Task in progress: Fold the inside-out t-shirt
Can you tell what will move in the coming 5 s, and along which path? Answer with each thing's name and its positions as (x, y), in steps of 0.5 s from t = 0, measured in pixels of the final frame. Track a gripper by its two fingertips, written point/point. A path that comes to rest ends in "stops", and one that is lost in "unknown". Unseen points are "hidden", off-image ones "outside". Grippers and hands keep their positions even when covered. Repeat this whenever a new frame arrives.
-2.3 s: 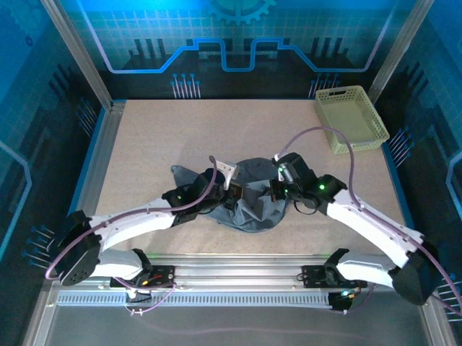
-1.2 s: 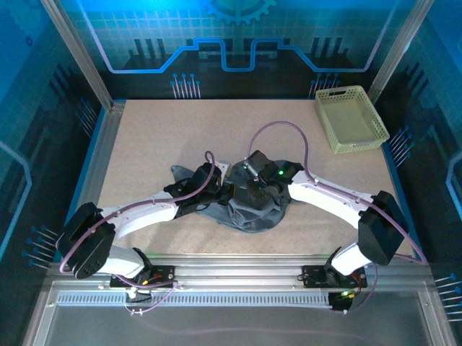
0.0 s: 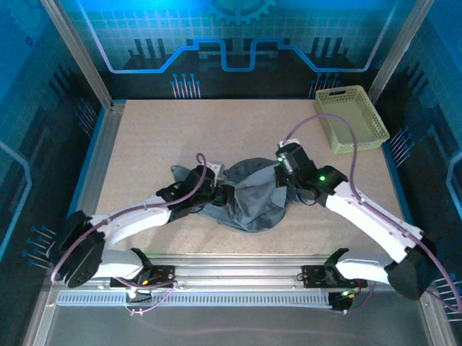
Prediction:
dark grey t-shirt: (243, 192) (245, 192) (245, 192) (250, 179) (257, 155) (257, 153) (253, 169) (250, 186) (250, 190) (250, 190) (261, 180)
robot's left gripper: (219, 187)/(231, 190) (162, 179)/(181, 170) (168, 165)/(183, 157) (176, 168)/(182, 166) (163, 137)/(163, 136) (144, 115)/(145, 115) (176, 200)/(180, 198) (167, 219)/(179, 212) (167, 223)/(176, 218) (170, 222)/(174, 220) (168, 179)/(168, 179)
robot's right gripper: (285, 168)/(285, 168) (316, 172)/(317, 172) (317, 177)/(318, 177) (317, 178)/(317, 178) (350, 141)/(351, 141) (397, 100)/(398, 100) (346, 175)/(347, 176) (347, 195)/(347, 195) (345, 193)/(346, 193) (345, 192)/(345, 192) (355, 167)/(356, 168)

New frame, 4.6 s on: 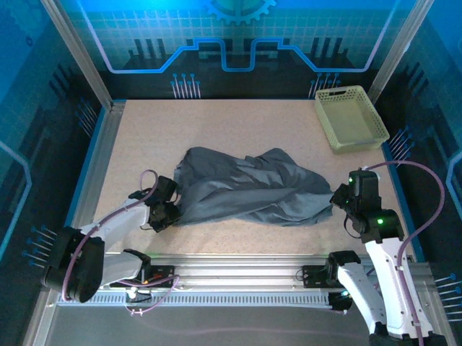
dark grey t-shirt: (250, 190) (264, 177) (260, 125) (254, 120) (248, 115) (242, 54) (246, 108) (248, 157) (250, 168) stops
robot's left gripper: (170, 222)/(172, 221) (161, 149)/(161, 149) (101, 75)/(101, 75) (116, 71)/(116, 71) (141, 66)/(141, 66) (98, 1)/(98, 1) (160, 105)/(161, 105) (175, 190)/(175, 190) (157, 211)/(165, 202) (176, 190)/(187, 182) (190, 199)/(202, 192)
robot's right gripper: (345, 192)/(345, 192) (367, 145)/(368, 145) (443, 76)/(444, 77) (434, 41)/(435, 41) (373, 13)/(374, 14) outside (351, 98)/(351, 98) (344, 194)/(344, 195) (345, 207)/(353, 219) (335, 176)/(348, 187) (292, 191)/(307, 196)

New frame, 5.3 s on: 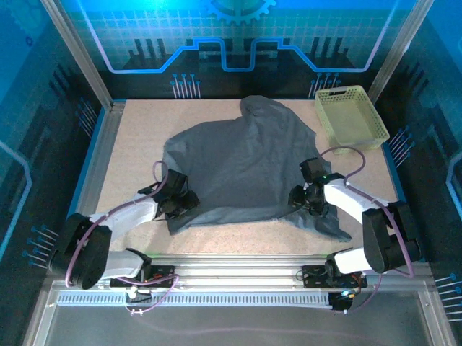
robot's left gripper: (183, 209)/(195, 203) (175, 209)/(187, 202) (161, 205)/(172, 196) (163, 209)/(175, 201) (163, 209)/(175, 200) (159, 207)/(171, 198) (157, 197)/(168, 188) (158, 161)/(171, 151) (184, 166)/(196, 159) (204, 186)/(218, 181) (166, 162)/(181, 152)
robot's right gripper: (293, 202)/(308, 206) (294, 227)/(301, 228) (297, 205)/(307, 206) (300, 205)/(307, 206) (305, 214)/(306, 214) (303, 231)/(304, 231) (298, 240)/(313, 240) (288, 188)/(304, 191) (281, 186)/(294, 189) (292, 202)/(307, 207) (282, 185)/(298, 189)

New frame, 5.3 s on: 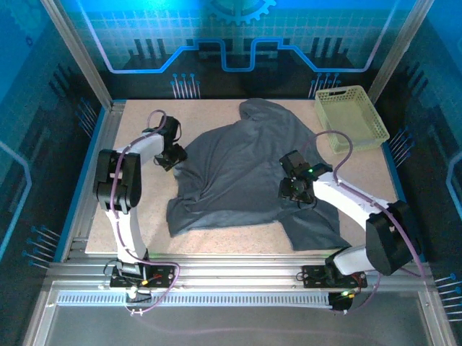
dark grey t-shirt: (257, 177) (262, 178) (264, 180) (264, 180) (264, 180) (264, 180) (266, 180) stops
robot's left gripper: (172, 166)/(181, 160) (222, 163)/(227, 163) (210, 175)/(228, 175) (230, 170)/(240, 171) (235, 172)/(242, 174) (235, 172)/(237, 173) (224, 176)/(224, 176) (213, 198)/(213, 198) (207, 208)/(216, 207) (221, 192)/(229, 192) (227, 195)/(235, 195)
robot's right gripper: (285, 193)/(301, 196) (286, 192)/(302, 195) (287, 191)/(303, 195) (286, 191)/(302, 194) (286, 191)/(302, 194) (286, 194)/(303, 197) (282, 185)/(298, 188) (245, 166)/(259, 166) (223, 180)/(237, 180) (229, 182)/(242, 181) (253, 171)/(267, 173)

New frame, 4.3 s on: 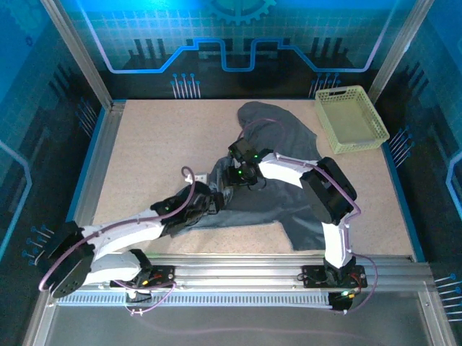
dark grey t-shirt: (267, 182) (268, 182) (268, 182) (268, 182) (268, 182) (268, 183) (266, 183) (265, 186) (263, 189) stops
robot's left gripper: (211, 198)/(221, 197) (222, 198)/(230, 198) (226, 196)/(233, 196) (226, 196)/(230, 197) (226, 196)/(227, 196) (211, 204)/(212, 204) (192, 190)/(193, 190) (167, 193)/(168, 192) (166, 193)/(166, 193) (169, 191)/(169, 191) (171, 192)/(171, 191)
robot's right gripper: (226, 182)/(240, 181) (244, 173)/(258, 174) (260, 176)/(274, 178) (261, 176)/(276, 178) (262, 176)/(276, 179) (244, 161)/(259, 162) (269, 149)/(282, 153) (279, 176)/(292, 180) (272, 161)/(287, 164) (262, 121)/(276, 121) (263, 119)/(276, 118)

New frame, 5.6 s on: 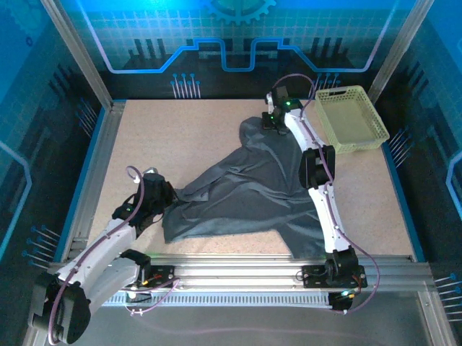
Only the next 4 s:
dark grey t-shirt: (262, 192) (258, 185) (257, 191) (256, 198) (255, 203) stops
robot's left gripper: (170, 190)/(170, 190) (157, 176)/(157, 176) (153, 189)/(154, 189) (156, 191)/(156, 191) stops
robot's right gripper: (266, 125)/(266, 125) (281, 97)/(282, 96) (283, 196)/(284, 196) (295, 185)/(309, 188) (290, 199)/(301, 202) (285, 207)/(295, 211) (284, 206)/(295, 211) (286, 208)/(292, 211) (290, 201)/(293, 202)

